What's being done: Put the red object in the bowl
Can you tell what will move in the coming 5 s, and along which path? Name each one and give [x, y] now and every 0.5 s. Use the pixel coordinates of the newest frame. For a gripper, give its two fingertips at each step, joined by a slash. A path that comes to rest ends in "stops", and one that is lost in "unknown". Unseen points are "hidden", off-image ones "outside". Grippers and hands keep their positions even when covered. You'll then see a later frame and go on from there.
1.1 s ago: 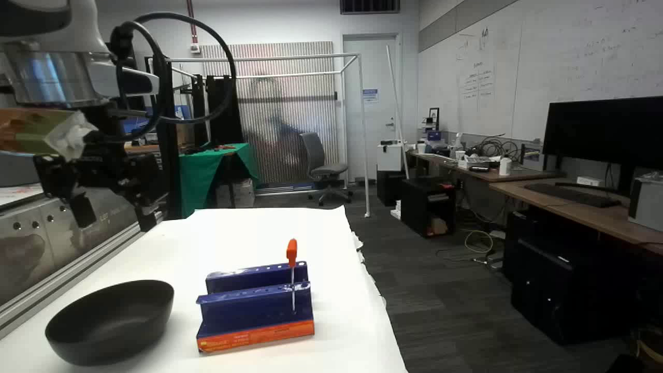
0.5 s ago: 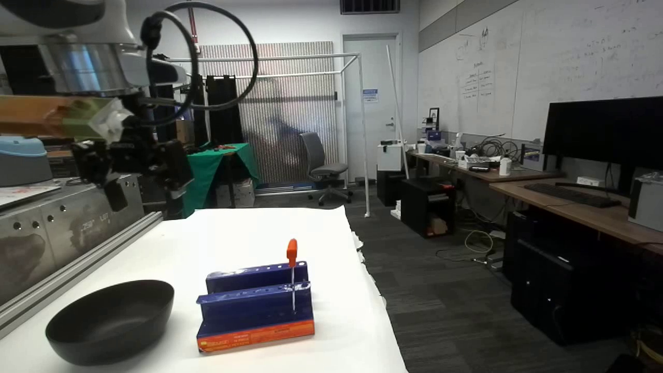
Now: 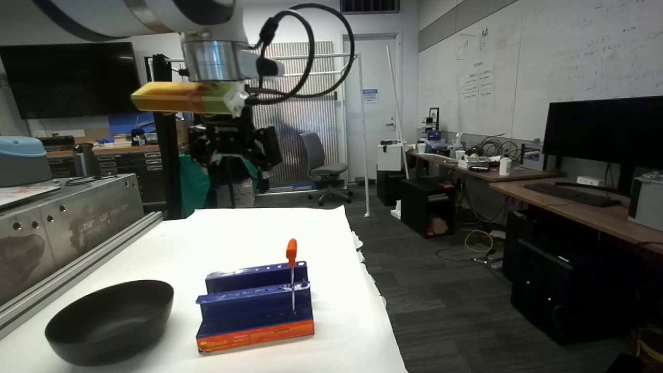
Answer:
red T-handle hex key: [292, 267] [292, 267] [289, 267] [285, 266] [279, 238] [247, 189] [193, 221] [134, 263] [132, 301] [163, 309] [159, 300]
black bowl: [110, 322] [110, 322] [110, 322] [110, 322] [110, 322] [110, 322] [110, 322] [109, 322] [90, 326] [101, 322] [99, 324]
gripper: [264, 193]/[220, 189] [291, 239]/[249, 232] [296, 254]/[255, 247] [289, 263]/[271, 260] [296, 235]/[286, 233] [255, 170]/[248, 166] [200, 215]/[197, 208] [136, 263]/[134, 255] [137, 304]/[134, 296] [153, 305]/[146, 290] [193, 257]/[173, 230]

